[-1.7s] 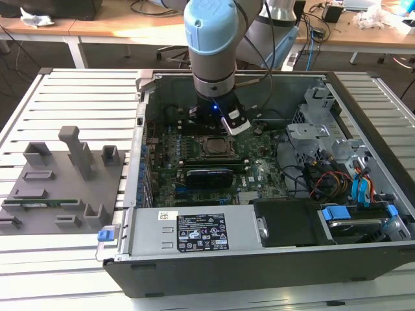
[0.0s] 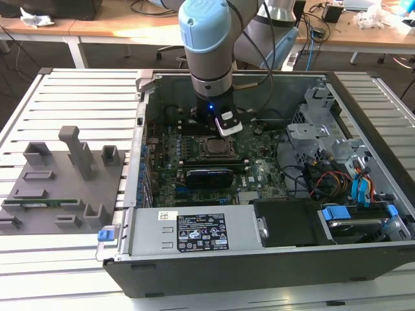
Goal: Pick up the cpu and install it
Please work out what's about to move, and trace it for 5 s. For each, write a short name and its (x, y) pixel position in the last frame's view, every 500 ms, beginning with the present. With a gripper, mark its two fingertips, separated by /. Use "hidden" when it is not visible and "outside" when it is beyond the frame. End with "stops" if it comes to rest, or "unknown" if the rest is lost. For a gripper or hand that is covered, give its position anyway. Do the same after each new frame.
gripper: (220, 135)/(219, 135) (220, 135)/(220, 135) (220, 134)/(220, 134) (221, 132)/(221, 132) (222, 139)/(221, 139) (222, 144)/(222, 144) (222, 145)/(222, 145) (218, 145)/(218, 145) (214, 146)/(213, 146) (214, 144)/(213, 144) (214, 141)/(214, 141)

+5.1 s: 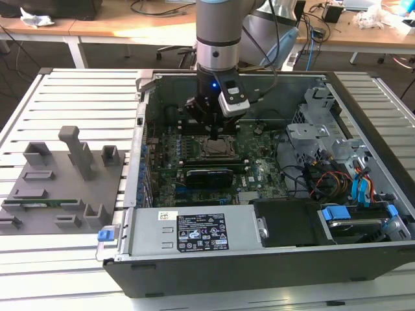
gripper: (214, 140)/(214, 140) (219, 139)/(218, 139) (219, 137)/(219, 137) (220, 136)/(219, 136) (220, 136)/(219, 136) (220, 136)/(219, 136) (220, 133)/(220, 133) (221, 130)/(220, 130) (221, 133)/(221, 133) (221, 135)/(221, 135) (222, 137)/(222, 137)

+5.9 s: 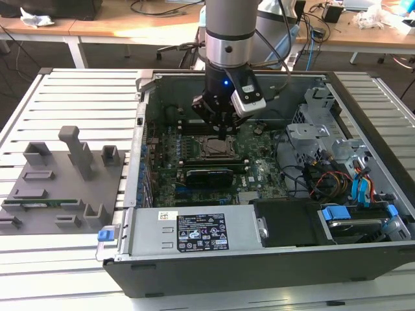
gripper: (222, 139)/(222, 139) (223, 144)/(222, 144) (223, 147)/(223, 147) (222, 148)/(222, 148) (221, 150)/(221, 150) (220, 151)/(220, 151) (217, 150)/(217, 150) (214, 151)/(214, 151) (211, 152)/(211, 152) (205, 154)/(205, 154) (203, 158)/(202, 158)

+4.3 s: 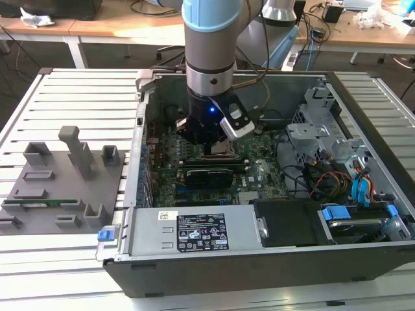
gripper: (208, 153)/(208, 153) (204, 156)/(203, 156) (202, 158)/(202, 158) (201, 157)/(201, 157) (201, 158)/(200, 158) (201, 158)/(200, 158) (199, 158)/(199, 158) (197, 159)/(197, 159) (198, 151)/(198, 151) (206, 150)/(206, 150) (215, 150)/(215, 150)

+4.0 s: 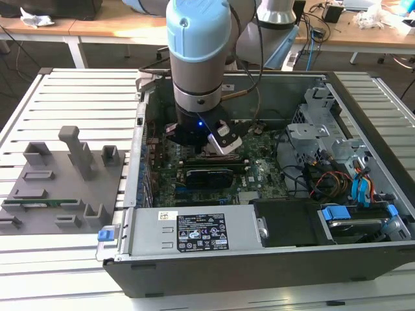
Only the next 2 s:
gripper: (198, 151)/(198, 151) (206, 150)/(206, 150) (215, 150)/(215, 150) (219, 145)/(219, 145) (219, 143)/(219, 143)

